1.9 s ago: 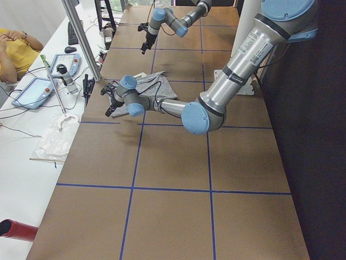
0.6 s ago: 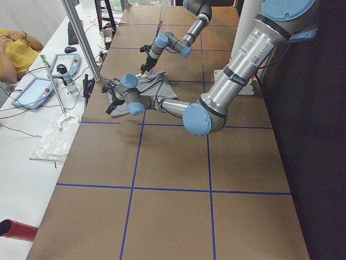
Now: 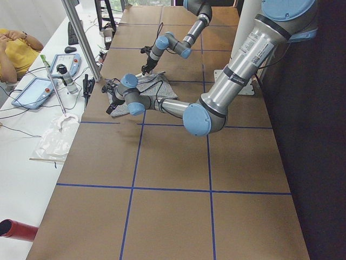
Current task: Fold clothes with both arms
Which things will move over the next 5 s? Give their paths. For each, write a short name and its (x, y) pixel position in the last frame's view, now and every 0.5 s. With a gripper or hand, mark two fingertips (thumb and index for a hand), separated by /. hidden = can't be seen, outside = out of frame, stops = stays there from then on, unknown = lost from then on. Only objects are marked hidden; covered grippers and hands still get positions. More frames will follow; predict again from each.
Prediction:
striped shirt: (143, 93) (144, 91) (145, 89) (147, 87) (150, 83) (153, 79) stops
robot's left gripper: (109, 113)/(117, 104) (109, 112)/(118, 103) (110, 111)/(118, 102) (111, 110)/(119, 102) (112, 110)/(121, 101) (113, 110)/(121, 101) (114, 110)/(122, 101) stops
robot's right gripper: (144, 75)/(148, 74) (144, 75)/(145, 75) (146, 72)/(146, 72) (159, 66)/(159, 66) (164, 63)/(165, 63) (165, 63)/(168, 61) (166, 60)/(170, 56) (164, 57)/(168, 53) (163, 55)/(164, 50) (169, 60)/(168, 52) (178, 65)/(175, 57)

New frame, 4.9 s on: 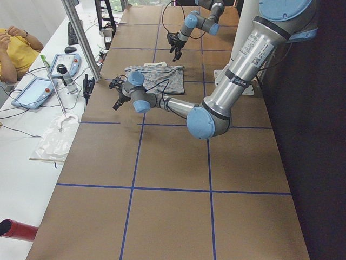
robot's right gripper: (176, 64)/(173, 56) (182, 68)/(179, 63) (183, 69)/(181, 65) (179, 66)/(179, 66) (179, 62)/(179, 62) (185, 65)/(185, 63) (184, 63)/(183, 55) (170, 65)/(169, 56) (163, 70)/(163, 61) (164, 71)/(163, 61) (162, 67)/(161, 58)

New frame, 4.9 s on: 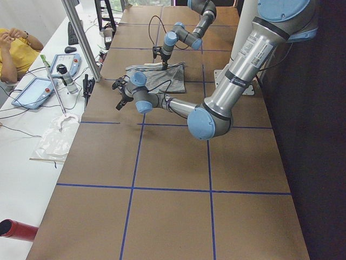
robot's left gripper: (119, 109)/(127, 100) (119, 109)/(127, 100) (119, 109)/(127, 100) (119, 107)/(127, 99) (119, 105)/(127, 96) (119, 104)/(127, 95) (119, 103)/(127, 95) (119, 102)/(128, 93) (127, 97)/(135, 87) (156, 91)/(159, 79) (175, 92)/(174, 81)
robot's right gripper: (163, 69)/(162, 59) (162, 60)/(160, 51) (160, 54)/(158, 44) (153, 61)/(152, 52) (145, 69)/(146, 60) (144, 70)/(144, 61) (143, 64)/(142, 55) (142, 57)/(141, 48) (146, 52)/(146, 46) (156, 49)/(160, 46) (162, 48)/(166, 47)

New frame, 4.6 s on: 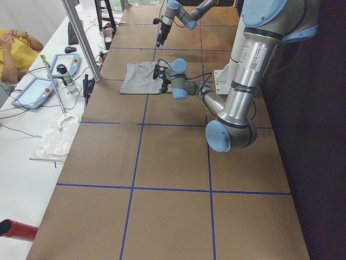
robot's left gripper: (161, 90)/(164, 78) (177, 92)/(175, 83) (181, 92)/(179, 86) (183, 92)/(181, 86) (183, 92)/(181, 86) (183, 93)/(181, 86) (185, 93)/(183, 87) (184, 90)/(184, 90) (184, 88)/(184, 88) stops
robot's right gripper: (158, 48)/(162, 46) (162, 48)/(167, 48) (162, 48)/(167, 48) (162, 48)/(167, 48) (162, 48)/(167, 48) (162, 48)/(167, 48) (162, 48)/(167, 48) (162, 48)/(167, 48) (163, 52)/(168, 51) (169, 61)/(175, 59) (175, 65)/(181, 63)

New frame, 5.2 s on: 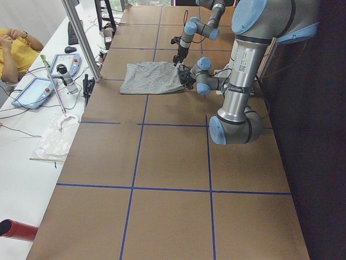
striped shirt: (154, 78) (154, 78) (154, 78) (155, 77) (157, 77) (159, 76) (162, 78) (164, 79) stops
hand on the left: (11, 39)/(13, 37) (11, 40)/(14, 38) (12, 41)/(15, 39) (11, 42)/(14, 40) (10, 43)/(12, 41) (8, 44)/(9, 42) (8, 45)/(10, 43) (9, 46)/(11, 44) (10, 45)/(13, 44) (12, 42)/(15, 41) (14, 40)/(17, 38)
robot's left gripper: (184, 86)/(184, 86) (184, 86)/(184, 86) (184, 86)/(184, 86) (184, 86)/(184, 86) (185, 83)/(185, 82) (191, 68)/(191, 68) (192, 64)/(192, 64) (168, 71)/(168, 70) (157, 79)/(157, 79) (155, 84)/(155, 83) (146, 89)/(150, 80)
robot's right gripper: (175, 67)/(181, 64) (174, 69)/(179, 66) (174, 70)/(179, 67) (176, 70)/(176, 70) (176, 69)/(176, 69) (182, 57)/(183, 57) (188, 53)/(188, 53) (172, 59)/(172, 59) (159, 67)/(160, 67) (156, 68)/(159, 67) (153, 66)/(160, 61)

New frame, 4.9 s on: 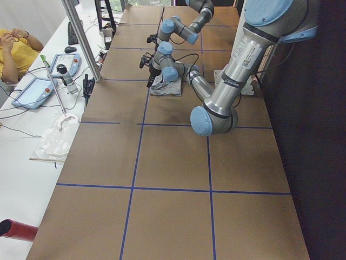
robot's left gripper: (148, 87)/(150, 80) (142, 92)/(148, 82) (141, 92)/(147, 82) (141, 92)/(146, 82) (141, 93)/(146, 83) stops
robot's right gripper: (153, 66)/(159, 61) (161, 73)/(166, 67) (168, 80)/(170, 72) (164, 82)/(166, 74) (151, 78)/(154, 69) (140, 74)/(144, 66) (148, 74)/(151, 66) (154, 75)/(157, 69) (155, 74)/(157, 70) (156, 74)/(158, 70) (159, 75)/(161, 72)

